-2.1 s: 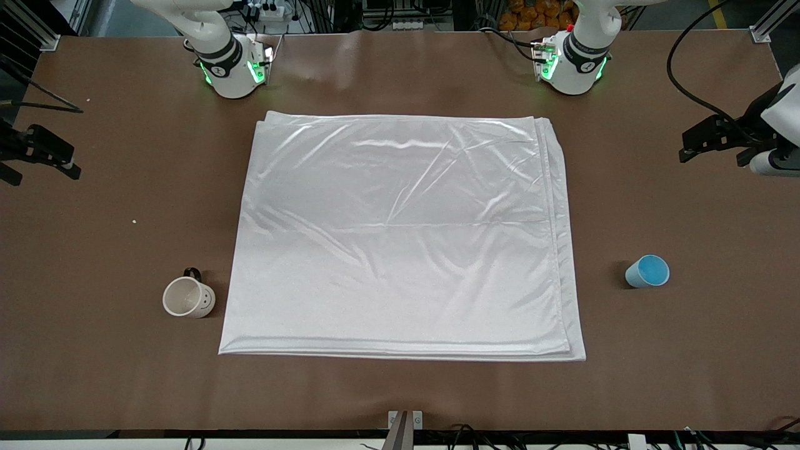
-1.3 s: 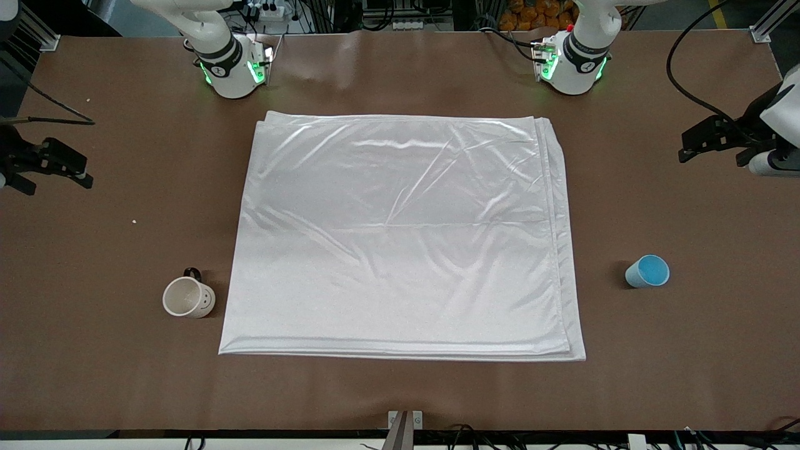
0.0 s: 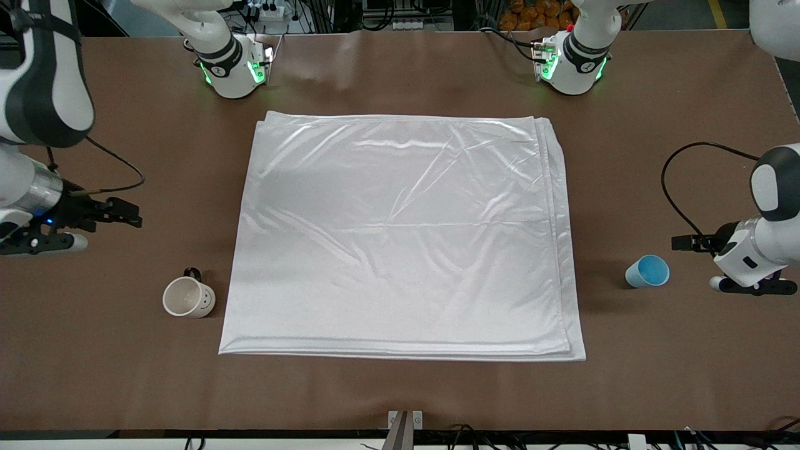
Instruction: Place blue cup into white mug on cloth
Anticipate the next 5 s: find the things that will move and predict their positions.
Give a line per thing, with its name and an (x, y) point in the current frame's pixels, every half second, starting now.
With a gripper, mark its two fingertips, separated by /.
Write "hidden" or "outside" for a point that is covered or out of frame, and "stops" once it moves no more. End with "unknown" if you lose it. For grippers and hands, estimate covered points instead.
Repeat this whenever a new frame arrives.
white mug: (189, 296) (189, 296) (189, 296) (190, 304) (225, 299) (315, 272) (393, 254) (414, 254) (420, 254) stops
blue cup: (648, 271) (648, 271) (648, 271) (648, 273) (654, 281) (656, 283) (628, 281) (559, 267) (497, 247) (463, 231) (436, 224)
left gripper: (140, 222)/(95, 229) (186, 252)/(152, 260) (204, 274)/(182, 276) (199, 284)/(181, 285) (233, 275)/(217, 277) (325, 247)/(309, 251) (404, 233)/(390, 237) (424, 232)/(409, 236) (432, 228)/(413, 233) (437, 214)/(402, 221) (400, 186)/(355, 194)
right gripper: (672, 249)/(672, 238) (655, 269)/(655, 259) (648, 279)/(648, 270) (659, 280)/(659, 271) (668, 282)/(668, 273) (670, 282)/(670, 274) (643, 280)/(642, 271) (569, 269)/(568, 260) (501, 250)/(498, 241) (463, 233)/(460, 224) (436, 225)/(433, 216)

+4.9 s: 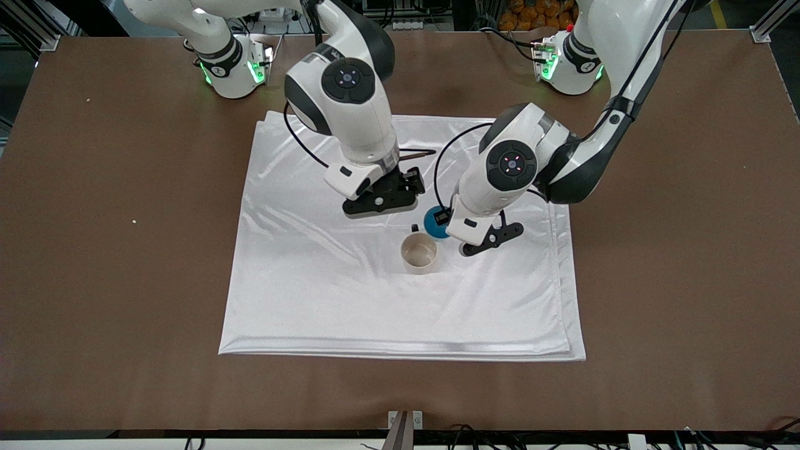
blue cup: (439, 222) (424, 229) (418, 236) (423, 246) stops
left gripper: (421, 189)/(379, 198) (313, 175)/(260, 182) (200, 176)/(143, 178) (150, 195)/(94, 195) (131, 203)/(75, 204) (121, 205)/(64, 208) (116, 206)/(58, 209) (115, 206)/(59, 210) (119, 204)/(63, 209) (119, 197)/(62, 203) (107, 187)/(50, 192)
right gripper: (439, 224)/(436, 215) (424, 228)/(421, 219) (418, 234)/(415, 225) (424, 242)/(422, 233) (423, 245)/(421, 236) (426, 252)/(423, 242) (486, 288)/(482, 275) (574, 310)/(570, 297) (597, 307)/(593, 294) (625, 291)/(621, 276) (666, 239)/(664, 219)

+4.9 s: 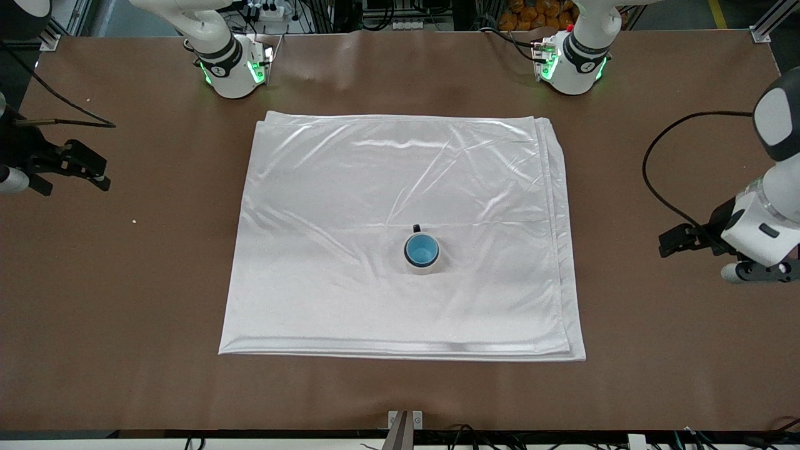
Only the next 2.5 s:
right gripper: (662, 255)/(660, 236) (682, 174)/(682, 151) (684, 149)/(685, 124) stops

